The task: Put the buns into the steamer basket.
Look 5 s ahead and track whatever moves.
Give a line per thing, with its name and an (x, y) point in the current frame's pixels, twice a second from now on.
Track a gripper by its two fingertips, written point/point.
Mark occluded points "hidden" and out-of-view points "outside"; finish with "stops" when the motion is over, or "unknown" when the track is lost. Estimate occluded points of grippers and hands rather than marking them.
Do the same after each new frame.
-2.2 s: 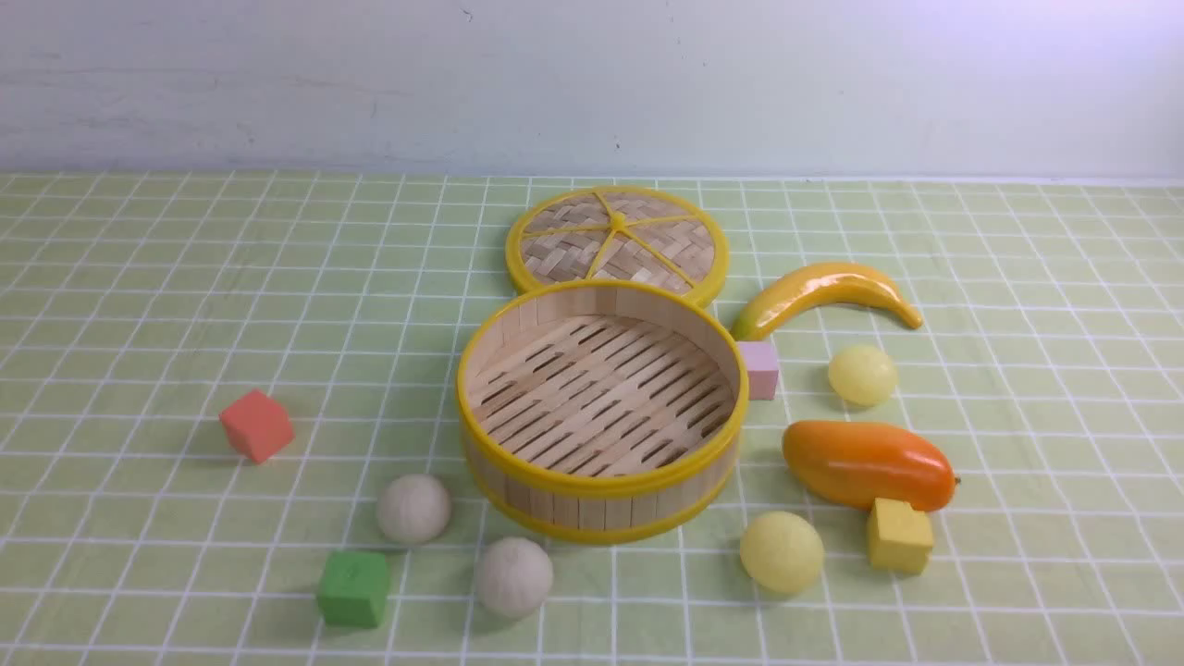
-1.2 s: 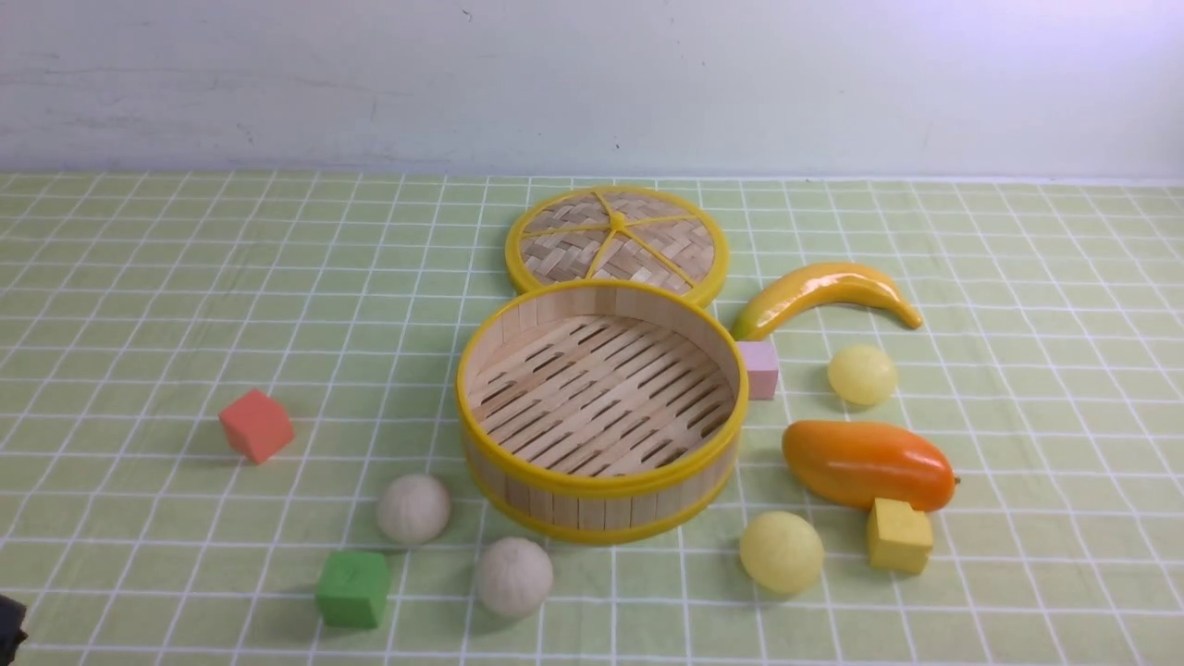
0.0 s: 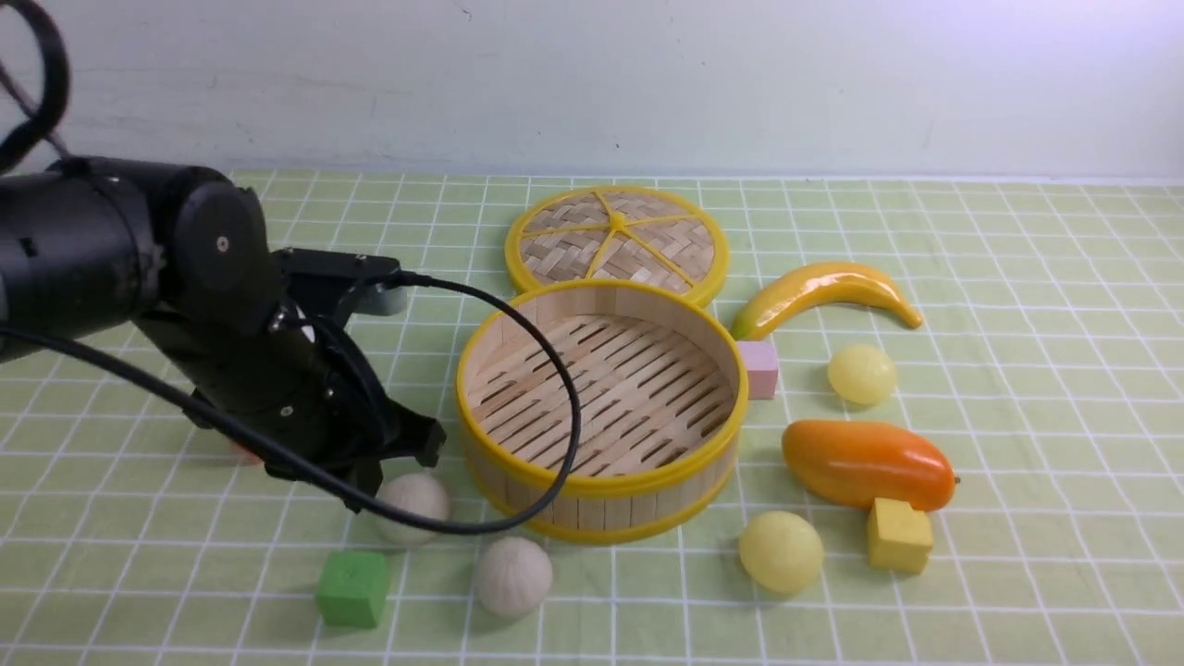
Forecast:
white bun: (413, 509) (414, 506) (416, 503) (483, 427) (538, 395) (544, 406) stops
white bun: (512, 577) (512, 577) (512, 577) (512, 577) (512, 577) (512, 577) (512, 577) (552, 511) (605, 420) (635, 433) (636, 426)
robot's left gripper: (371, 491)/(371, 491) (392, 466)/(433, 475) (417, 501)/(425, 503) (491, 368)/(491, 368) (527, 387)/(557, 397) (535, 483)/(537, 484) (504, 565)/(538, 579) (522, 562)/(535, 567) (594, 405)/(594, 405) (626, 413)/(649, 423) (603, 226)/(629, 231)

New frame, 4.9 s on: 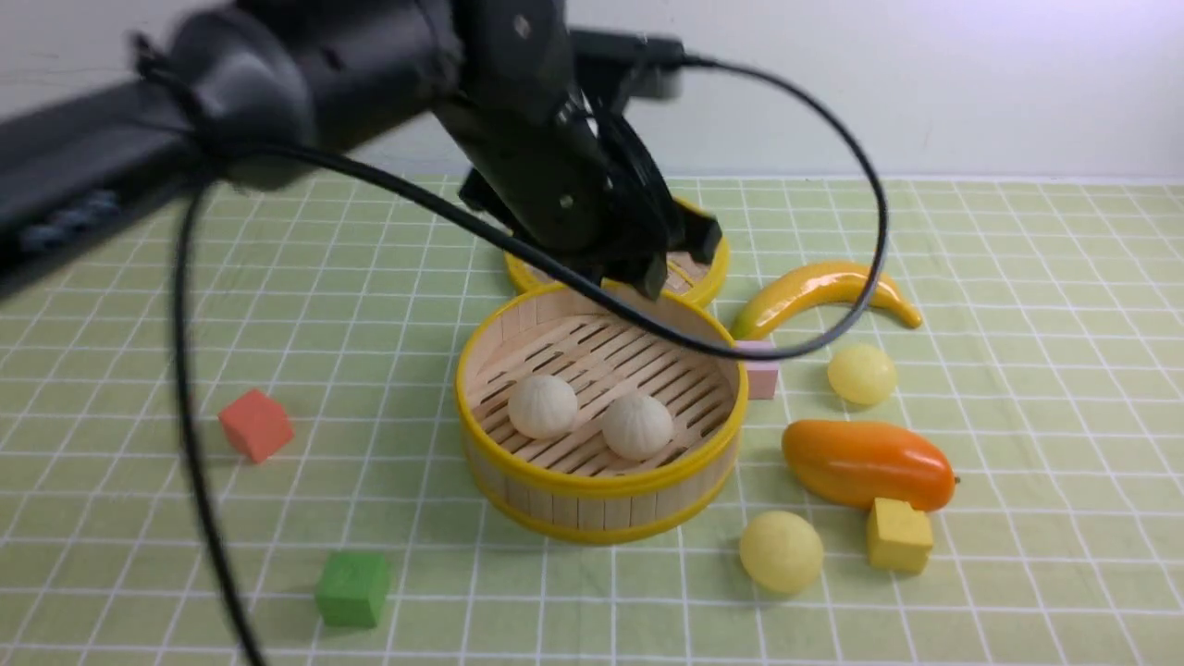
yellow bun: (781, 551) (781, 551) (781, 551) (781, 551) (781, 551) (785, 537) (760, 480) (682, 390) (666, 372) stops
robot's left gripper: (603, 273)/(656, 287) (421, 385)/(421, 385) (171, 656)/(171, 656) outside outside outside outside outside outside stops
robot's right gripper: outside outside outside (994, 535)/(1001, 533) (774, 544)/(818, 530) (757, 536)/(786, 527) (730, 338)/(734, 337) (658, 358)/(682, 352) (797, 303)/(857, 289) (863, 345)/(900, 345) (850, 348)/(886, 349)

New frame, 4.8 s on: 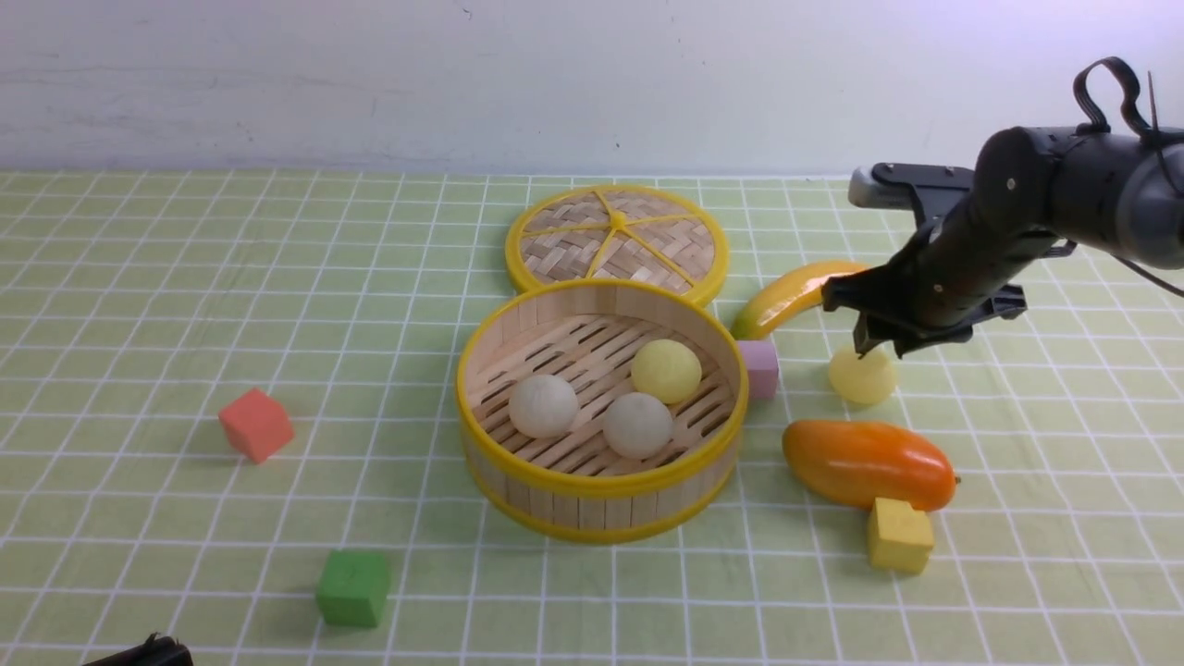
yellow bun: (862, 374) (867, 370) (841, 347) (696, 285) (591, 350) stops
robot's right gripper: (856, 342)/(893, 343) (854, 358)/(876, 358) (876, 316)/(878, 316) (668, 251)/(671, 251) (585, 329)/(607, 326) (731, 268)/(773, 260) (1035, 318)/(1035, 318) outside outside stops

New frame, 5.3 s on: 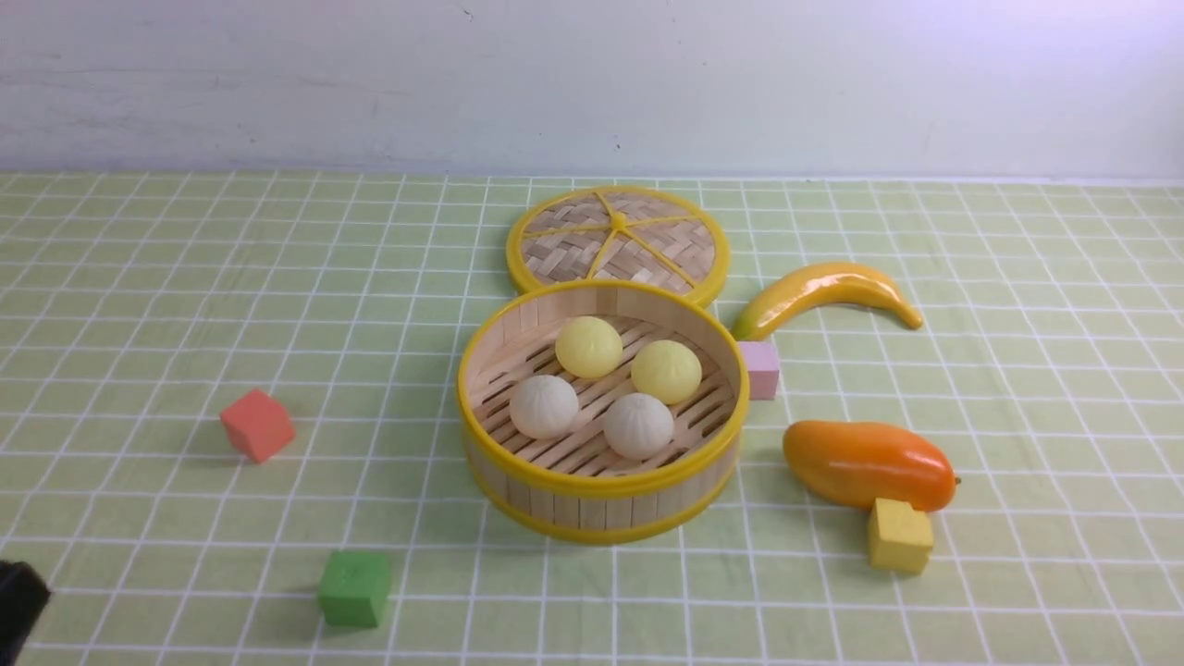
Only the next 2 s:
robot's left gripper: (29, 583)/(39, 586) outside stops

